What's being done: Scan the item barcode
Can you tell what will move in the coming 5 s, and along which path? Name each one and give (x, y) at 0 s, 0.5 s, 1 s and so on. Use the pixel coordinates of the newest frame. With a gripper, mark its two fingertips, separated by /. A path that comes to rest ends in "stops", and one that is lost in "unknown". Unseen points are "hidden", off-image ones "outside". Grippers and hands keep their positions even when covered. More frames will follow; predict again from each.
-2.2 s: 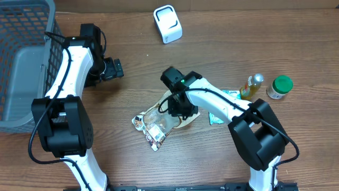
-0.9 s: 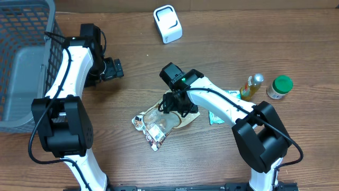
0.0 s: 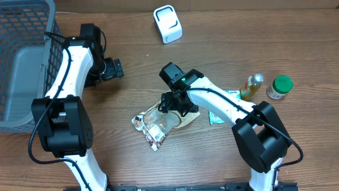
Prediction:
robot's left gripper: (96, 84)/(119, 76) (96, 84)/(119, 76) (96, 84)/(119, 76) (112, 84)/(132, 71) (136, 87)/(138, 86) (142, 101)/(142, 101) (145, 110)/(145, 110) (149, 121)/(149, 121) (148, 112)/(148, 112) (142, 116)/(142, 116) (142, 130)/(142, 130)
robot's right gripper: (166, 109)/(186, 110) (165, 107)/(186, 105) (173, 106)/(195, 104) (172, 104)/(194, 103) (171, 104)/(195, 102) (170, 102)/(194, 101) (168, 102)/(192, 100) (168, 102)/(192, 100) (166, 102)/(190, 100) (168, 101)/(185, 99) (172, 107)/(181, 106)

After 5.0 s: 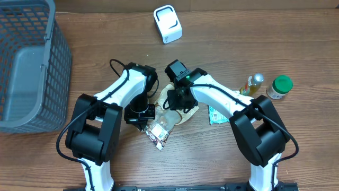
tan snack pouch with clear window: (166, 115) (172, 117) (169, 121) (170, 121) (171, 121) (172, 121) (172, 121) (169, 121) (165, 117) (162, 115) (159, 114)
robot's left gripper: (142, 130)/(142, 130) (149, 114)/(149, 114) (143, 108)/(143, 108) (143, 116)/(143, 116) (143, 119)/(144, 119) (143, 119)/(144, 119) (144, 119)/(144, 119) (144, 119)/(144, 119) (144, 119)/(144, 119) (143, 118)/(143, 118) (143, 116)/(143, 116)
robot's right gripper: (172, 107)/(181, 106) (176, 115)/(187, 115) (170, 121)/(183, 121) (171, 101)/(190, 101) (174, 107)/(191, 107) (175, 108)/(196, 110) (173, 112)/(192, 114) (169, 111)/(187, 115) (157, 104)/(171, 109) (158, 105)/(166, 108) (153, 104)/(160, 106)

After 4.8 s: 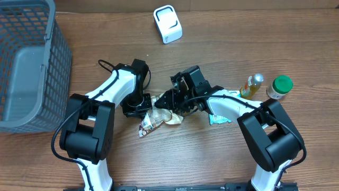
tan snack pouch with clear window: (160, 114) (158, 114) (154, 114) (149, 116) (146, 117) stops
robot's left gripper: (143, 117)/(143, 117) (143, 115)/(143, 115) (139, 106)/(139, 106) (105, 88)/(128, 81) (102, 88)/(125, 80) stops
robot's right gripper: (156, 105)/(162, 107) (154, 106)/(157, 107) (155, 110)/(156, 110) (153, 112)/(154, 112) (155, 114)/(155, 114) stops

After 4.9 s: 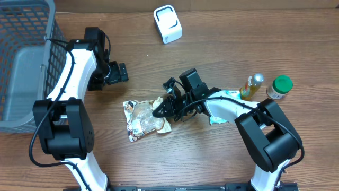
tan snack pouch with clear window: (146, 117) (146, 117) (146, 117) (145, 117) (144, 116) (144, 116) (144, 116) (144, 116) (147, 114) (152, 105) (154, 101)
robot's right gripper: (155, 115)/(156, 115) (155, 115)/(156, 115) (155, 115)/(156, 115) (155, 114)/(156, 114) (155, 114)/(156, 114) (155, 114)/(155, 114) (155, 114)/(155, 114) (155, 113)/(155, 113) (157, 110)/(157, 110) (165, 103)/(165, 103) (166, 98)/(166, 98)

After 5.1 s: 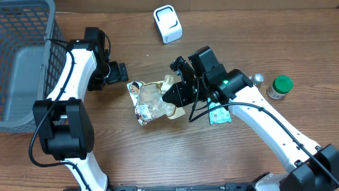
tan snack pouch with clear window: (155, 100) (156, 92) (158, 84) (158, 76) (154, 69) (153, 54) (159, 27) (167, 11) (168, 10) (168, 12) (168, 13)
robot's right gripper: (166, 98)/(167, 98) (167, 98)/(167, 97) (169, 78)/(169, 78) (171, 77)/(171, 77) (164, 77)/(165, 77) (161, 58)/(162, 57) (157, 29)/(157, 29) (170, 16)/(170, 16) (169, 13)/(169, 12) (172, 19)/(173, 19) (170, 20)/(170, 20)

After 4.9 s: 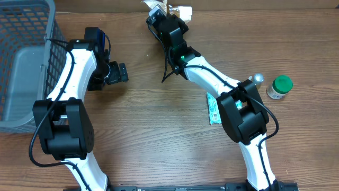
tan snack pouch with clear window: (168, 13) (168, 14) (172, 22) (176, 50) (179, 79) (181, 95) stops
robot's right gripper: (170, 18)/(170, 18) (170, 18)/(170, 18) (177, 31)/(177, 30) (177, 84)/(177, 84) (178, 87)/(202, 81) (181, 82)/(205, 78) stops

